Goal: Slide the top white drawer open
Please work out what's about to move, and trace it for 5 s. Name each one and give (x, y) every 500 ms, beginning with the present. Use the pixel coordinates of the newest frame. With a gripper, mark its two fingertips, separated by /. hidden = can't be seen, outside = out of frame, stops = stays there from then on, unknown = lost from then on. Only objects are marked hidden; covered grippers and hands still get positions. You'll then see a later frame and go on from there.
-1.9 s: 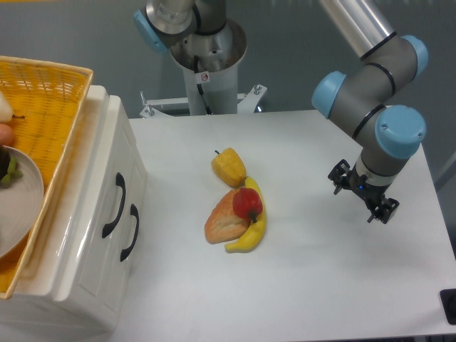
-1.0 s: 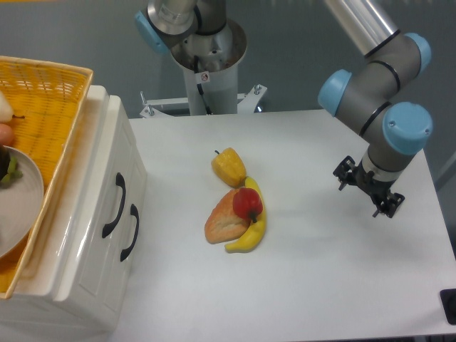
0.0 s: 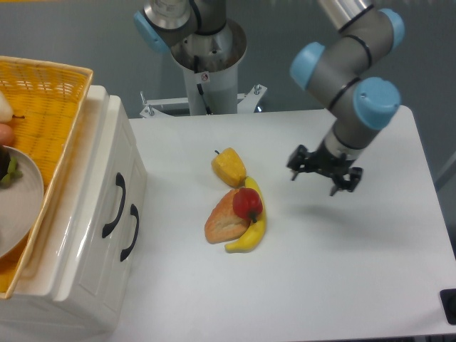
gripper: (333, 191)/(297, 177) (275, 196)/(237, 186) (235, 202)/(196, 192) (198, 204)/(158, 196) (181, 205)/(141, 196) (163, 205)/(123, 194) (154, 205)/(117, 194) (153, 206)/(117, 195) (149, 207)/(114, 196) (147, 208)/(114, 198) (142, 209)/(116, 202)

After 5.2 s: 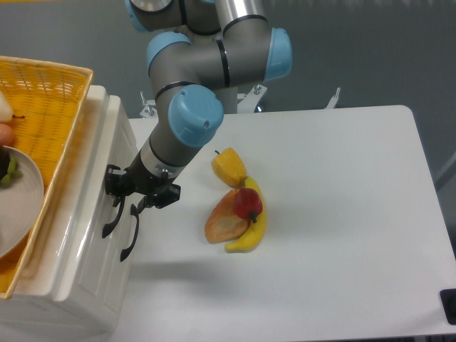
top white drawer: (50, 202) (50, 202) (50, 202) (50, 202) (49, 202) (49, 202) (52, 202) (58, 203) (67, 203) (76, 204) (83, 204)
gripper: (140, 209)/(116, 202) (132, 207)/(112, 202) (130, 209)/(112, 204) (126, 208)/(115, 205) (124, 207)/(117, 205) (123, 206)/(117, 205) (126, 207)/(121, 205) (130, 208)/(124, 206) (142, 209)/(137, 208) (151, 209)/(145, 208) (159, 211)/(154, 209)

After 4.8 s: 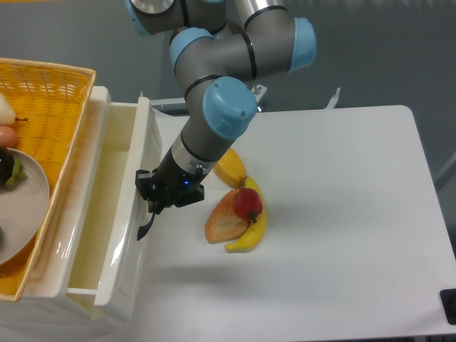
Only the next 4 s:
top white drawer: (81, 204) (86, 204) (95, 205) (105, 205) (116, 206) (128, 206) (136, 206) stops
gripper: (156, 209)/(151, 208) (159, 212)/(154, 211) (169, 213)/(164, 212) (179, 213)/(173, 212) (190, 212)/(185, 211) (202, 212)/(197, 211) (212, 212)/(207, 211) (223, 212)/(204, 209) (268, 207)/(234, 203)

